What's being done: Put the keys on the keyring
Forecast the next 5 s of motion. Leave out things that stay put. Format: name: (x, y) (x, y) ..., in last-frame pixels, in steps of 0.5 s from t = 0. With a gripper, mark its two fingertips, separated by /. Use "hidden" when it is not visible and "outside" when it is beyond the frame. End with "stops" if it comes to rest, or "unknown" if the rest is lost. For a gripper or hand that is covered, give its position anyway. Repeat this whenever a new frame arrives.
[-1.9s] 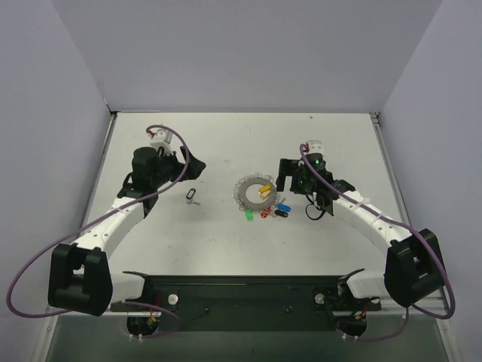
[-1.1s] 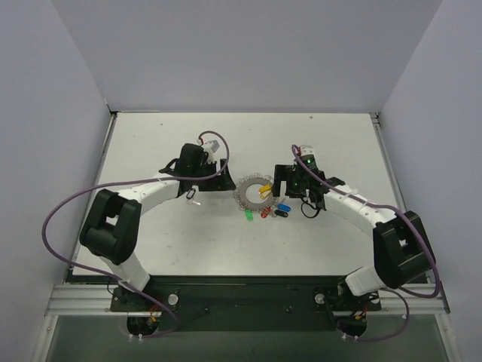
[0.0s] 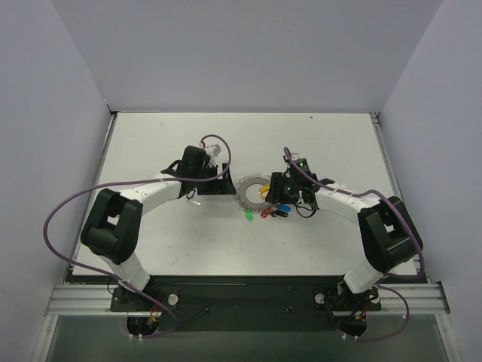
robot's left gripper: (217, 193)/(236, 192) (227, 200)/(242, 202) (236, 203)/(243, 204) (235, 202)/(244, 204) (243, 198)/(249, 200) (244, 202)/(251, 204) (240, 203)/(247, 206) (237, 202)/(244, 205) (237, 205)/(242, 206) (240, 207)/(241, 207) (240, 197)/(240, 197)
robot's right gripper: (267, 200)/(274, 200) (252, 198)/(259, 198) (251, 198)/(259, 197) (253, 197)/(260, 196) (254, 196)/(262, 195) (256, 197)/(263, 197) (256, 199)/(264, 198) (257, 200)/(264, 200) (257, 201)/(265, 200) (257, 201)/(265, 200) (262, 194)/(269, 193)

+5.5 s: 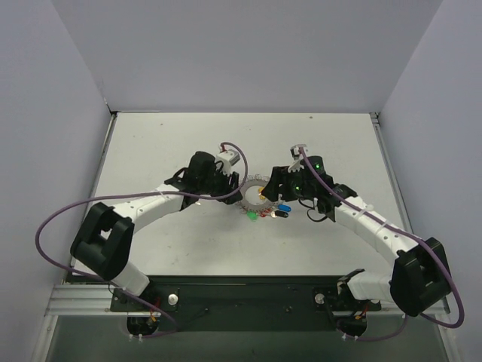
large metal keyring with colored key tags: (257, 194) (257, 194) (258, 194) (259, 193) (258, 192) (249, 202) (250, 208) (253, 209) (254, 209) (256, 210) (249, 205)
robot's left gripper: (232, 192)/(242, 198) (233, 205)/(241, 209) (235, 206)/(244, 209) (243, 207)/(244, 208) (247, 198)/(247, 198) (248, 196)/(248, 196) (249, 198)/(249, 198) (252, 198)/(252, 198) (252, 197)/(252, 197) (253, 196)/(253, 196) (249, 192)/(249, 192)
robot's right gripper: (263, 192)/(275, 190) (263, 197)/(276, 195) (263, 199)/(275, 197) (264, 199)/(276, 197) (265, 198)/(277, 196) (266, 188)/(278, 184) (254, 202)/(262, 197) (253, 194)/(258, 192) (254, 198)/(256, 197) (258, 199)/(258, 199) (258, 208)/(267, 197)

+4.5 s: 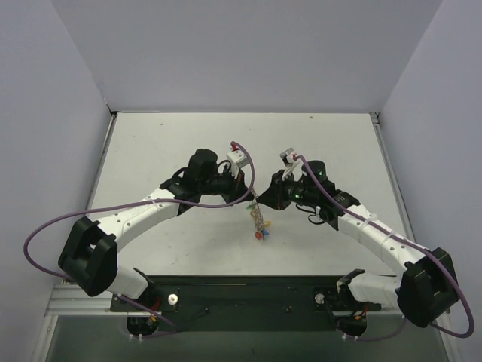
large metal keyring with colored key tags: (256, 210) (249, 204) (253, 211) (255, 214) (253, 211) (255, 213) (255, 216) (256, 220) (257, 222) (257, 221) (258, 215)
robot's left gripper: (252, 196)/(252, 196) (249, 192)/(249, 192) (251, 196)/(251, 196) (253, 200)/(253, 200) (254, 198)/(254, 198) (253, 198)/(253, 198) (256, 204)/(256, 204) (257, 205)/(257, 205) (256, 207)/(256, 207) (257, 208)/(257, 208) (256, 201)/(256, 201)
robot's right gripper: (258, 199)/(258, 199) (257, 208)/(266, 198) (263, 200)/(268, 196) (262, 196)/(264, 194) (256, 205)/(256, 204) (256, 206)/(257, 204) (264, 197)/(268, 192) (260, 203)/(264, 197) (261, 206)/(267, 198) (261, 208)/(267, 199) (258, 220)/(262, 210)

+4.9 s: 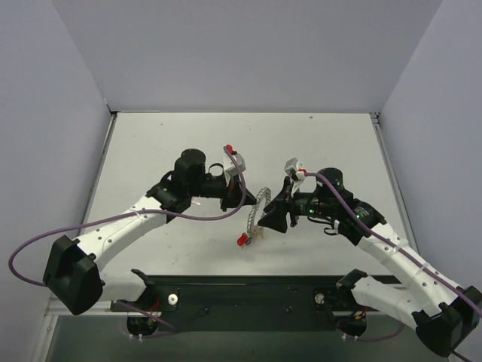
large metal keyring with colored key tags: (258, 216) (256, 213) (257, 217) (258, 219) (258, 218) (258, 218) (257, 221) (256, 222) (256, 224) (257, 224) (247, 223)
robot's left gripper: (256, 201)/(256, 201) (256, 201)/(256, 201) (257, 207)/(257, 207) (257, 207)/(257, 207) (259, 206)/(259, 206) (258, 201)/(258, 207) (243, 183)/(246, 197) (252, 196)/(251, 205) (256, 208)/(256, 214) (259, 213)/(259, 213) (253, 216)/(253, 216)
robot's right gripper: (259, 220)/(263, 209) (262, 214)/(266, 205) (261, 208)/(266, 200) (259, 204)/(262, 199) (258, 201)/(260, 199) (258, 201)/(258, 201) (258, 206)/(258, 206) (256, 206)/(256, 206) (256, 206)/(256, 206) (257, 208)/(257, 208) (258, 200)/(267, 184)

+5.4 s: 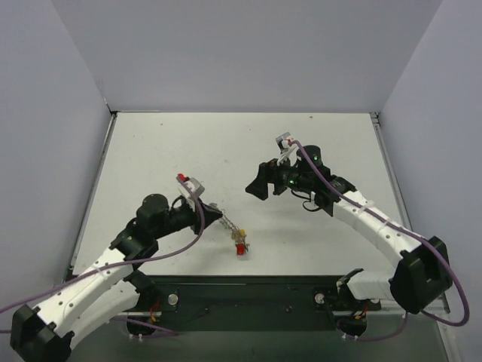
large metal keyring with colored key tags: (229, 224) (193, 197) (162, 173) (151, 171) (156, 173) (162, 175) (196, 192) (217, 205) (223, 209) stops
silver key with black tag: hidden hidden (192, 197) hidden hidden (196, 189) (243, 217) (272, 239) (271, 239) (265, 234) (263, 233)
robot's left gripper: (222, 213)/(222, 213) (172, 167)/(172, 167) (149, 161)/(149, 161) (142, 162)/(142, 162) (145, 162)/(145, 162) (155, 164)/(155, 164) (193, 180)/(193, 180) (212, 192)/(212, 192) (219, 195)/(219, 195) (220, 197)/(220, 197) (222, 198)/(222, 198)
robot's right gripper: (247, 189)/(260, 179) (218, 182)/(229, 176) (188, 191)/(199, 183) (189, 199)/(197, 193) (192, 198)/(194, 197) (217, 204)/(217, 204) (264, 228)/(264, 228) (268, 228)/(279, 225) (265, 240)/(274, 236) (265, 230)/(265, 230) (270, 225)/(271, 225)

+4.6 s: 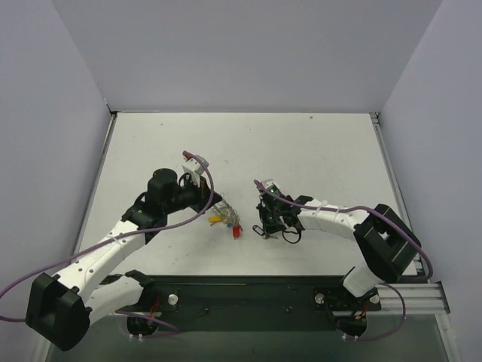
silver key with black tag: (263, 233) (264, 233) (264, 233) (265, 234) (266, 234) (265, 235) (263, 236) (262, 236) (263, 237) (263, 240) (265, 243)
robot's right gripper: (266, 229)/(266, 229) (266, 228)/(274, 225) (260, 231)/(267, 228) (263, 228)/(263, 228) (279, 226)/(280, 225) (263, 235)/(273, 230) (264, 233)/(266, 232) (261, 233)/(261, 233) (258, 237)/(269, 230) (253, 236)/(259, 232) (259, 235)/(264, 233)

